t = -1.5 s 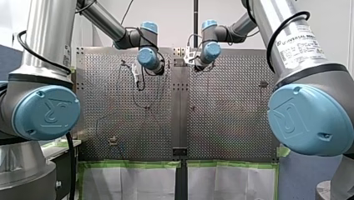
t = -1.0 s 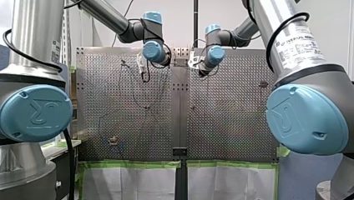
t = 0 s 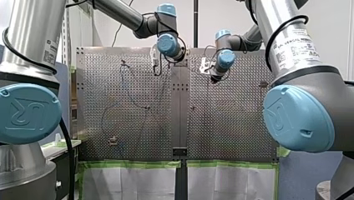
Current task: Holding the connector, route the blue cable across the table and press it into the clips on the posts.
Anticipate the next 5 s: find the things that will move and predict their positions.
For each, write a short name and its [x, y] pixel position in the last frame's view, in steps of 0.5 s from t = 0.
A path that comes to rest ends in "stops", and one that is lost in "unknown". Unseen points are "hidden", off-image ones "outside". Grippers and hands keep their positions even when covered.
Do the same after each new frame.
blue cable with connector: [142, 96] [143, 96] [144, 96] [144, 96] [144, 96] [144, 96] [145, 96] [147, 96] [149, 98] stops
robot's left gripper: [181, 54] [182, 61] [180, 58] [182, 64] [182, 65] [181, 65] [182, 73] [183, 85] [186, 107] [189, 106] [187, 112]
robot's right gripper: [213, 79] [216, 80] [216, 80] [217, 80] [217, 80] [217, 79] [216, 82] [217, 89] [220, 98] [218, 106] [220, 105]

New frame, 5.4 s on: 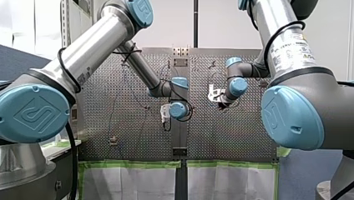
robot's left gripper: [187, 109] [185, 106] [183, 108] [184, 108] [183, 107] [193, 96] [207, 98] [208, 106] [211, 110] [215, 103] [213, 103]
robot's right gripper: [220, 105] [222, 105] [224, 104] [225, 103] [225, 103] [228, 103] [230, 96] [232, 97] stops

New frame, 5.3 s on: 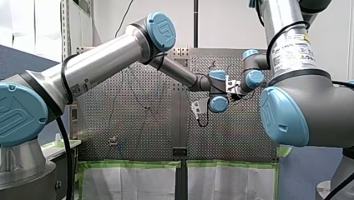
robot's left gripper: [213, 100] [210, 102] [211, 101] [209, 89] [209, 85] [210, 79] [208, 73] [206, 68] [207, 65] [206, 68] [205, 68]
robot's right gripper: [233, 97] [232, 96] [231, 95] [227, 85] [227, 75] [225, 68] [224, 65] [223, 59] stops

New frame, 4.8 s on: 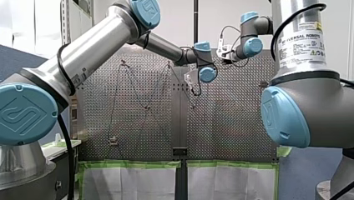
robot's left gripper: [205, 68] [205, 68] [206, 70] [204, 75] [207, 75] [206, 64] [202, 54] [199, 43] [199, 44] [200, 66] [198, 80]

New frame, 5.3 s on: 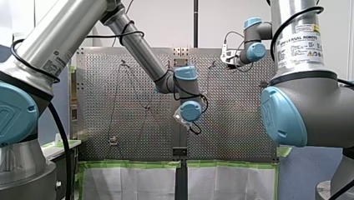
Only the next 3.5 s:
robot's left gripper: [199, 96] [189, 120] [175, 141] [166, 157] stops

